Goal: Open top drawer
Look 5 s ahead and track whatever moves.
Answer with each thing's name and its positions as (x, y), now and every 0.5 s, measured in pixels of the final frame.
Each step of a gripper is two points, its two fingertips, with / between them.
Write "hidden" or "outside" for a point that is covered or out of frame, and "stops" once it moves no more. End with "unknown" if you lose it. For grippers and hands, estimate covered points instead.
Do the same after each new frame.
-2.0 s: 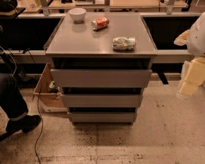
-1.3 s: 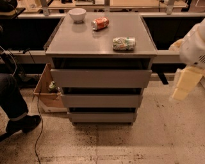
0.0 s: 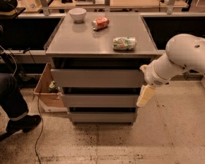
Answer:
gray top drawer: (101, 73) (101, 73) (101, 73) (101, 73) (101, 73) (101, 73) (101, 73) (101, 76) (101, 78) (101, 81) (101, 81)
robot gripper: (139, 105)/(141, 68) (130, 102)/(133, 68) (125, 100)/(127, 68) (121, 96)/(124, 66) (118, 94)/(121, 65) (116, 91)/(119, 66) (115, 88)/(117, 68) (115, 86)/(116, 74) (115, 86)/(115, 79) (117, 93)/(115, 83) (119, 102)/(117, 83)

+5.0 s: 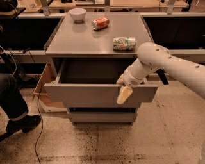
robot gripper: (119, 102)/(117, 83) (131, 121)/(125, 93) (133, 120)/(128, 104) (131, 109)/(129, 103) (127, 95)/(126, 91) (123, 88)/(121, 85) (119, 82)/(117, 80) (117, 82)/(115, 79) (115, 83)/(113, 81) (113, 87)/(111, 85) (111, 89)/(110, 87)

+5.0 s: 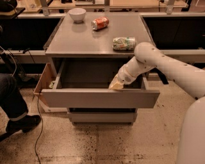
gray top drawer: (101, 84) (101, 88) (101, 91) (101, 93) (101, 95) (101, 96) stops
robot gripper: (111, 89)/(110, 87) (111, 94)/(108, 91) (110, 99)/(108, 96) (108, 103)/(106, 101) (106, 106)/(104, 104) (104, 109)/(101, 107) (101, 111)/(99, 109) (103, 108)/(100, 106) (104, 105)/(102, 102) (109, 96)/(106, 94) (120, 81)/(117, 78)

